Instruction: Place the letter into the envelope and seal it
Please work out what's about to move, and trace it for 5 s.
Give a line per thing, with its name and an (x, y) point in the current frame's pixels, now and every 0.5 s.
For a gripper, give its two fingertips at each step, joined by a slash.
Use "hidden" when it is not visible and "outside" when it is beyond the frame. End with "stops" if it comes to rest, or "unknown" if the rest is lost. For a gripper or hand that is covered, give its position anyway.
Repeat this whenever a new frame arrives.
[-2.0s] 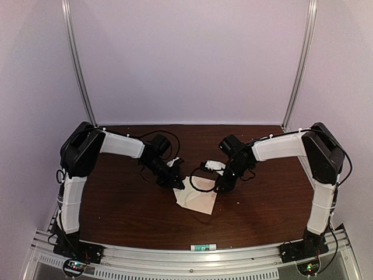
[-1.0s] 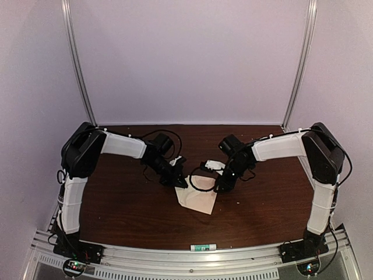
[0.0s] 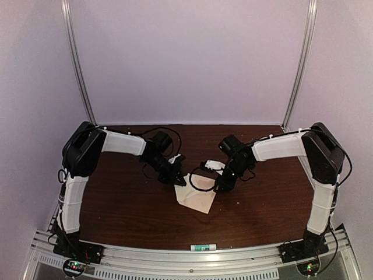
robot's right gripper: (215, 191)/(218, 185) (216, 191)/(219, 185) (221, 201)/(223, 192) (217, 199)/(219, 188) (217, 199)/(218, 188) (219, 196)/(221, 185) (216, 202)/(217, 193) (210, 212)/(210, 211) (209, 208)/(209, 206) stops

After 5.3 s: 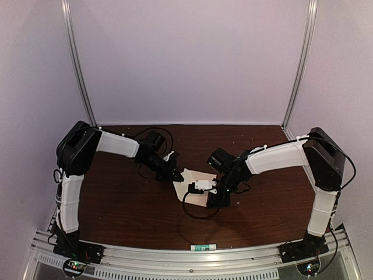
robot's right gripper: (209, 207)/(209, 206) (209, 207)/(209, 206) (225, 190)/(227, 186) (214, 192)/(217, 188) (213, 190)/(217, 186) (213, 180)/(218, 177) (212, 179)/(216, 175) stops

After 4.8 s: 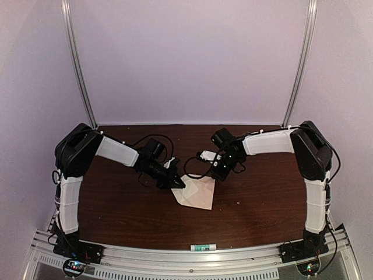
peach envelope: (195, 191) (194, 189) (194, 189) (196, 189) (199, 191) (203, 193) (205, 191) stops
folded cream letter: (192, 191) (189, 188) (190, 188) (192, 189) (195, 190) (198, 191) (200, 190) (203, 189) stops
robot's left gripper: (185, 187)/(185, 187) (180, 184)/(180, 183) (184, 185)/(184, 185) (188, 186)/(188, 186) (187, 187)/(187, 187) (190, 186)/(190, 186) (190, 188)/(190, 188) (192, 184)/(192, 184) stops
robot's right gripper: (213, 179)/(214, 177) (214, 178)/(215, 176) (213, 177)/(214, 175) (214, 175)/(215, 173) (220, 179)/(222, 174) (223, 185)/(226, 180) (226, 177)/(229, 172) (227, 176)/(230, 172) (227, 176)/(230, 172) (227, 178)/(231, 172) (226, 192)/(230, 182)

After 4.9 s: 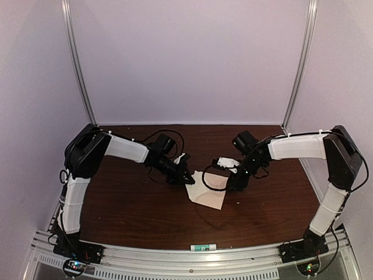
robot's right gripper: (227, 190)/(231, 179) (222, 196)/(225, 185) (222, 196)/(225, 185) (222, 193)/(226, 182) (215, 197)/(216, 193) (215, 206)/(215, 205) (215, 207)/(215, 206) (215, 207)/(215, 206) (215, 207)/(215, 206) (218, 206)/(218, 201) (226, 191)/(228, 187)

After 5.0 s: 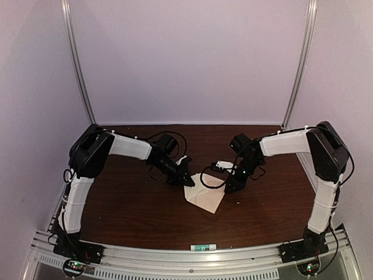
peach envelope: (205, 192) (205, 192) (204, 191) (203, 190) (204, 188) (204, 188) (206, 188) (205, 186) (198, 182) (194, 192) (196, 200)
folded cream letter: (202, 191) (202, 191) (202, 189) (201, 188) (202, 186) (202, 186) (204, 186) (203, 184) (197, 180) (194, 190) (195, 198)
robot's left gripper: (194, 186)/(194, 186) (194, 186)/(194, 186) (195, 184)/(195, 183) (194, 183)/(194, 183) (190, 180)/(192, 180) (176, 176)/(180, 175) (184, 179)/(186, 178) (193, 173)/(193, 173) (190, 151)/(190, 151) (190, 176)/(191, 176) (194, 181)/(194, 181)
robot's right gripper: (226, 192)/(228, 188) (226, 186)/(227, 183) (224, 185)/(225, 183) (224, 184)/(225, 182) (226, 181)/(228, 177) (228, 178)/(231, 173) (228, 178)/(230, 173) (228, 180)/(230, 175) (228, 146)/(228, 122) (217, 189)/(211, 172) (210, 193)/(205, 181)

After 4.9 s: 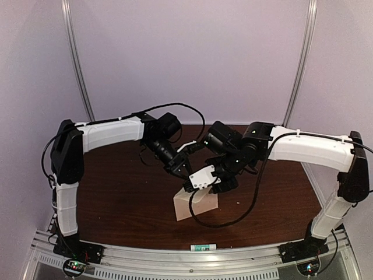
peach envelope: (196, 199) (196, 206) (197, 206) (200, 192) (207, 183) (212, 181) (215, 178) (215, 176) (215, 177) (216, 176) (215, 180)
folded cream letter: (195, 197) (196, 204) (196, 204) (199, 190) (206, 181) (211, 179) (214, 176) (214, 174) (214, 175) (215, 175) (215, 178)
robot's left gripper: (194, 181)/(194, 181) (196, 184)/(196, 184) (195, 185)/(195, 185) (196, 181)/(196, 181) (198, 174)/(198, 174) (197, 172)/(197, 173) (178, 144)/(189, 160) (195, 143)/(198, 156) (201, 155)/(202, 162) (202, 160)/(202, 162) (205, 167)/(205, 167)
robot's right gripper: (210, 192)/(205, 181) (209, 195)/(204, 183) (209, 195)/(203, 182) (212, 175)/(211, 162) (206, 179)/(205, 173) (205, 172)/(205, 172) (211, 163)/(211, 163) (211, 158)/(211, 158) (212, 157)/(212, 157) (212, 156)/(212, 156) (223, 148)/(222, 138)

